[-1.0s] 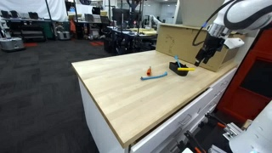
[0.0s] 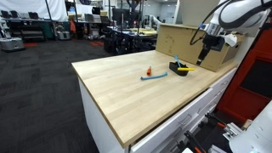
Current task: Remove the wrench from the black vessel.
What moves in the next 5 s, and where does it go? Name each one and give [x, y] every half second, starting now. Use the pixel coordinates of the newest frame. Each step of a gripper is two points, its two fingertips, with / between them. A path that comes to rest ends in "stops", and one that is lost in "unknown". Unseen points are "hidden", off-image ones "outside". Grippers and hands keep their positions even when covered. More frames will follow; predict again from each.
yellow T-handle wrench: [184, 69] [184, 69] [184, 69] [184, 69] [183, 68] [182, 68] [182, 66] [182, 62] [180, 62] [177, 69] [175, 78]
black robot gripper: [198, 65]/[199, 64] [199, 66]/[195, 63] [195, 70]/[189, 64] [196, 72]/[188, 67] [194, 70]/[188, 67] [192, 69]/[189, 66] [191, 67]/[189, 66] [192, 64]/[190, 61] [190, 63]/[188, 61] [187, 70]/[185, 68] [186, 78]/[183, 75]

